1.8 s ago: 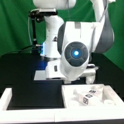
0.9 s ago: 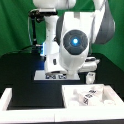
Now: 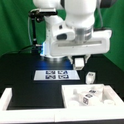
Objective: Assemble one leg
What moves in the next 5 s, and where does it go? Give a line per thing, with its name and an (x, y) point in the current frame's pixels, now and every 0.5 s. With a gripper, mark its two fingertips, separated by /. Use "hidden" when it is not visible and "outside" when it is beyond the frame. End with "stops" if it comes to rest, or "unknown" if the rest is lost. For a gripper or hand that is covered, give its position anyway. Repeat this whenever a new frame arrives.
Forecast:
white table leg with tags: (79, 64) (82, 64) (94, 67) (102, 74) (105, 82) (108, 87) (112, 90) (113, 89) (112, 88) (111, 89) (111, 92)
gripper: (75, 63)/(83, 62) (78, 61)/(87, 60) (95, 62)/(104, 61) (96, 66)/(105, 66) (101, 77)/(110, 77) (104, 83)/(113, 82) (107, 83)/(116, 83) (109, 81)/(118, 81) (108, 83)/(117, 82) (106, 82)/(115, 81) (106, 86)/(115, 85)

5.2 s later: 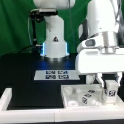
white table leg with tags: (111, 94) (110, 94) (103, 93) (104, 94) (104, 94) (104, 94) (103, 94) (106, 94) (108, 93) stops
white square tabletop: (87, 97) (87, 97) (83, 97) (83, 97) (83, 97) (83, 97) (82, 97) (86, 97) (87, 97) stops
white table leg with tags: (89, 99) (90, 99) (84, 99) (84, 99) (84, 99) (84, 99) (83, 99) (87, 100) (89, 100) stops
white table leg with tags: (90, 94) (91, 94) (88, 94) (88, 94) (88, 94) (88, 94) (86, 94) (90, 94) (91, 94) stops
gripper: (106, 88)/(115, 87) (106, 88)/(116, 87) (91, 87)/(111, 86) (100, 88)/(121, 86) (95, 90)/(116, 88) (91, 90)/(113, 88) (97, 90)/(107, 89) (102, 89)/(112, 89) (103, 89)/(112, 90) (103, 89)/(112, 89) (104, 88)/(111, 90)

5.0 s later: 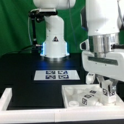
gripper: (104, 88)/(111, 90) (107, 88)/(110, 91) (103, 88)/(120, 91) (101, 88)/(123, 88) (103, 89)/(120, 88) (107, 87)/(116, 89) (107, 87)/(113, 90) (102, 86)/(116, 91) (97, 89)/(119, 92) (99, 90)/(120, 90) (105, 90)/(115, 90)

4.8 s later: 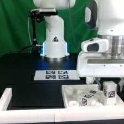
gripper: (104, 90)/(116, 90) (106, 89)/(115, 91) (107, 88)/(111, 92) (104, 87)/(118, 93) (103, 88)/outside (103, 91)/(123, 90) (108, 91)/(117, 90) (106, 89)/(115, 92) (106, 88)/(111, 92) (104, 87)/(116, 93) (101, 89)/(122, 93)

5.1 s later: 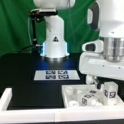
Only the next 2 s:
white table leg with tags: (110, 95) (110, 95) (110, 94) (108, 94) (105, 94)
white square tabletop: (88, 97) (88, 97) (88, 97) (87, 96) (85, 96)
white table leg with tags: (89, 100) (89, 100) (89, 99) (87, 98) (84, 98)
white table leg with tags: (92, 94) (92, 94) (92, 94) (91, 93) (89, 93)
gripper: (101, 89)/(122, 93) (102, 93)/(123, 92) (105, 93)/(120, 93) (104, 92)/(113, 94) (98, 92)/(108, 94)

